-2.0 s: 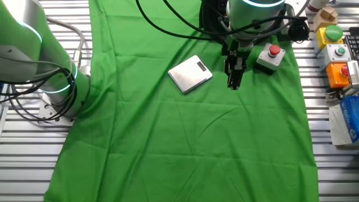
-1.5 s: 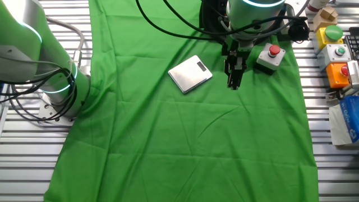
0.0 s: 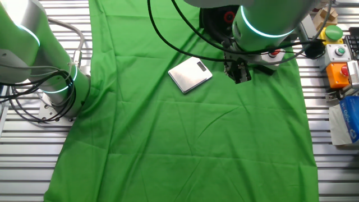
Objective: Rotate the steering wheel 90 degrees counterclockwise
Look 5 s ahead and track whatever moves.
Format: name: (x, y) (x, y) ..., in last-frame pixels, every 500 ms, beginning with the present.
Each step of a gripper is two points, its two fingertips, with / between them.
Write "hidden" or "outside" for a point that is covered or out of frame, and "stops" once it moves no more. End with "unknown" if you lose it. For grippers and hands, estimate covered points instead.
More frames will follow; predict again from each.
gripper: (229, 72)/(229, 73) (228, 73)/(228, 73) (228, 73)/(228, 73) (231, 68)/(231, 68) (237, 48)/(237, 48) (241, 30)/(241, 30) (238, 27)/(238, 27) stops

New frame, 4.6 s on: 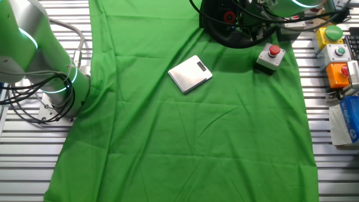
gripper: (238, 28)/(238, 28) (238, 27)/(238, 27) (237, 22)/(237, 22) (235, 8)/(235, 8) (233, 1)/(233, 1) outside outside stops

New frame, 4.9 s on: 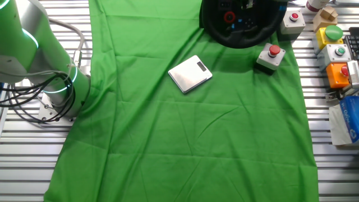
gripper: outside outside outside outside outside outside outside outside (221, 2)/(221, 2) (222, 3)/(222, 3) (220, 0)/(220, 0)

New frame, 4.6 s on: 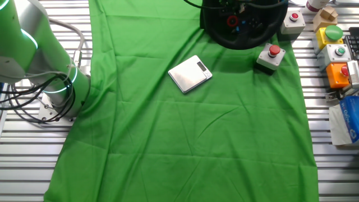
gripper: (222, 2)/(222, 2) outside outside outside outside outside outside outside outside outside outside

